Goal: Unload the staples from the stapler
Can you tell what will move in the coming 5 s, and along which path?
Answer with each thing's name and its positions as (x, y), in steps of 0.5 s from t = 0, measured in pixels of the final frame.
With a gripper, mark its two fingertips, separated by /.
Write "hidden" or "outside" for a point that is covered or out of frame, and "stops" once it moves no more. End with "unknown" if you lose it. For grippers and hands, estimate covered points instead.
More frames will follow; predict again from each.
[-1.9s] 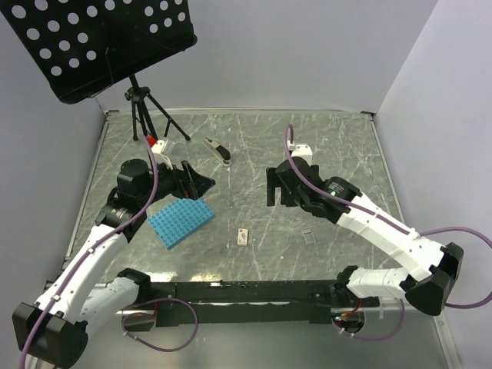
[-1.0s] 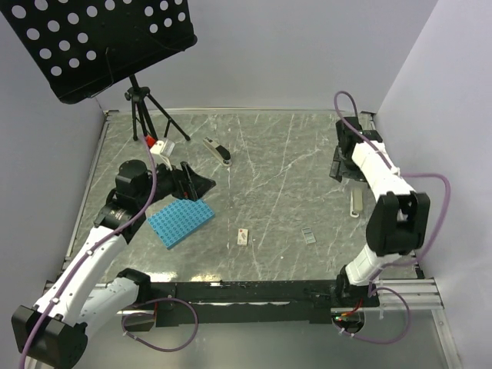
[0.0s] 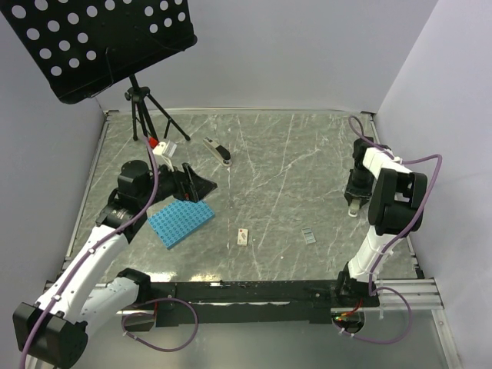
small beige and white stapler: (355, 202) (319, 173) (268, 176) (252, 180) (252, 182) stops
robot's left gripper: (198, 179)/(216, 184) (203, 181)/(219, 186) (219, 190)/(230, 191) (236, 199)/(245, 199) (239, 200)/(249, 200) (234, 197)/(245, 198) (234, 197)/(244, 197) (233, 197)/(243, 197) (237, 197)/(247, 198) (242, 201)/(251, 202) (242, 200)/(252, 201)
robot's right gripper: (351, 205)/(359, 207) (329, 178)/(336, 180) (258, 184)/(265, 185) (249, 186)/(254, 188) (249, 192)/(255, 194) stops

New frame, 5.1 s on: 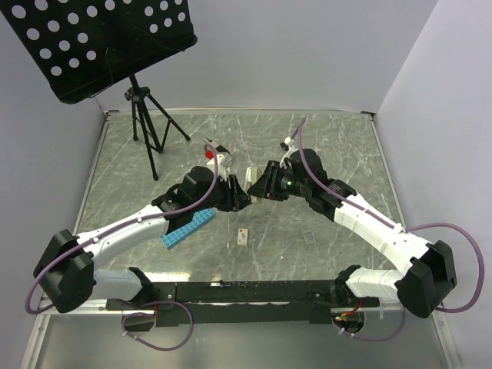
robot's left gripper: (242, 199)/(251, 200) (241, 198)/(248, 199) (248, 197)/(249, 197) (249, 197)/(250, 197) (246, 200)/(247, 200) (240, 203)/(241, 203) (240, 200)/(241, 200) (240, 202)/(241, 203) (238, 199)/(239, 200) stops
robot's right gripper: (248, 192)/(254, 193) (246, 193)/(251, 194) (244, 198)/(255, 199) (245, 203)/(255, 204) (251, 198)/(258, 199) (262, 181)/(268, 182) (265, 175)/(270, 176) (268, 175)/(273, 175) (270, 178)/(275, 179) (269, 182)/(275, 184) (266, 182)/(272, 185)

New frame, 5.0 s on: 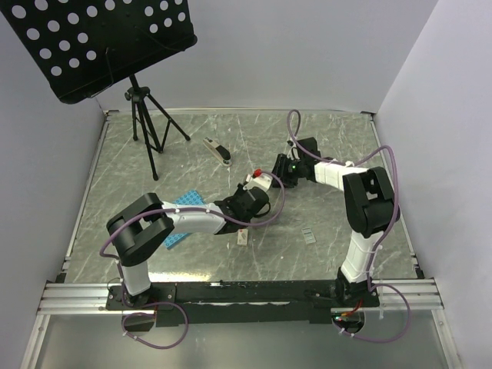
robot's left gripper: (241, 196)/(242, 197) (241, 197)/(242, 198) (242, 195)/(243, 196) (241, 196)/(242, 196) (246, 198)/(247, 199) (250, 200)/(251, 200) (254, 202)/(255, 202) (248, 207)/(249, 207) (253, 207)/(254, 207) (252, 203)/(253, 203) (251, 200)/(252, 200)
robot's right gripper: (266, 182)/(272, 185) (264, 183)/(273, 186) (261, 180)/(269, 183) (255, 171)/(264, 179) (250, 185)/(256, 189) (251, 186)/(259, 191) (258, 182)/(265, 186) (265, 186)/(274, 189) (262, 187)/(274, 192) (253, 192)/(261, 196) (253, 188)/(254, 189)

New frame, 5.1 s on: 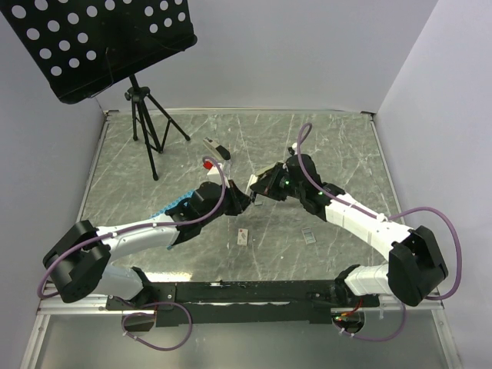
small beige and white stapler: (260, 181) (271, 173) (305, 161) (320, 164) (336, 166) stops
large grey and black stapler: (218, 151) (218, 151) (218, 151) (218, 151) (218, 151) (218, 151) (218, 151) (218, 151) (218, 151) (217, 153) (218, 164)
robot's left gripper: (251, 199)/(252, 199) (238, 199)/(258, 198) (257, 194)/(275, 200) (243, 189)/(262, 198) (213, 178)/(236, 190) (203, 176)/(229, 185) (196, 173)/(224, 175) (204, 150)/(223, 141) (216, 152)/(228, 145) (218, 156)/(223, 153) (214, 167)/(220, 165)
robot's right gripper: (254, 188)/(254, 188) (257, 184)/(259, 185) (298, 165)/(301, 167) (322, 162)/(325, 164) (333, 171)/(336, 173) (332, 173)/(343, 177) (328, 159)/(349, 168) (301, 183)/(321, 189) (292, 191)/(312, 193) (293, 188)/(313, 191) (287, 182)/(304, 185)

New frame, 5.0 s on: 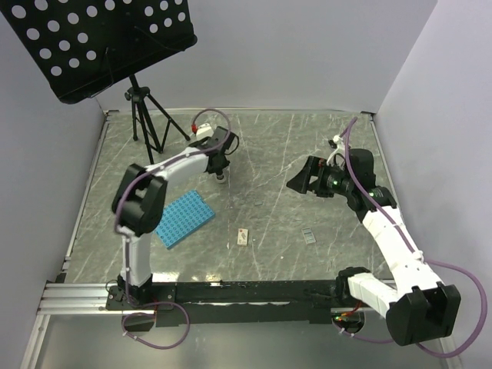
large grey and black stapler: (216, 165) (233, 157) (243, 168) (245, 171) (244, 175) (240, 177) (241, 181) (240, 198) (237, 202) (235, 201) (243, 194)
robot's left gripper: (214, 167)/(220, 164) (226, 162)/(231, 161) (234, 175)/(239, 174) (235, 179)/(240, 178) (236, 180)/(241, 179) (230, 186)/(236, 185) (219, 177)/(225, 177) (221, 153)/(227, 153) (227, 153)/(240, 152) (219, 141)/(238, 138) (209, 134)/(231, 131)
robot's right gripper: (288, 183)/(305, 186) (262, 175)/(274, 178) (245, 175)/(256, 177) (240, 185)/(247, 186) (241, 187)/(247, 189) (243, 191)/(243, 191) (251, 200)/(251, 200) (255, 229)/(255, 229) (252, 235)/(252, 235) (248, 232)/(248, 232) (252, 224)/(252, 224)

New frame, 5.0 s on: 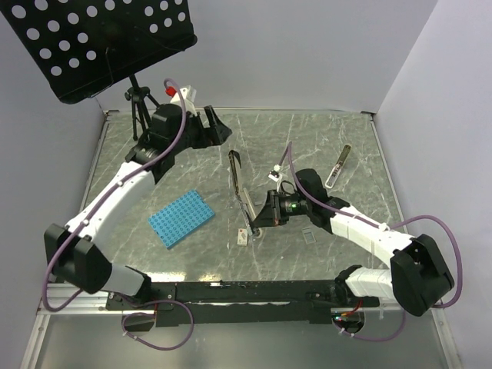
large grey and black stapler: (244, 194) (246, 181) (243, 176) (239, 176) (235, 177) (233, 176) (230, 170) (224, 172) (225, 170) (227, 170) (242, 178)
robot's left gripper: (209, 134)/(230, 132) (216, 162)/(232, 164) (231, 172)/(240, 174) (241, 172)/(245, 174) (243, 175)/(244, 175) (230, 170)/(234, 168) (225, 165)/(231, 163) (219, 174)/(224, 174) (226, 158)/(232, 159) (223, 165)/(229, 165) (243, 165)/(249, 163)
robot's right gripper: (252, 224)/(252, 224) (254, 216)/(254, 216) (252, 213)/(252, 213) (250, 214)/(250, 214) (249, 211)/(251, 209) (254, 200)/(259, 198) (252, 200)/(259, 199) (260, 208)/(267, 207) (262, 207)/(269, 206) (263, 207)/(270, 206) (258, 199)/(267, 197)

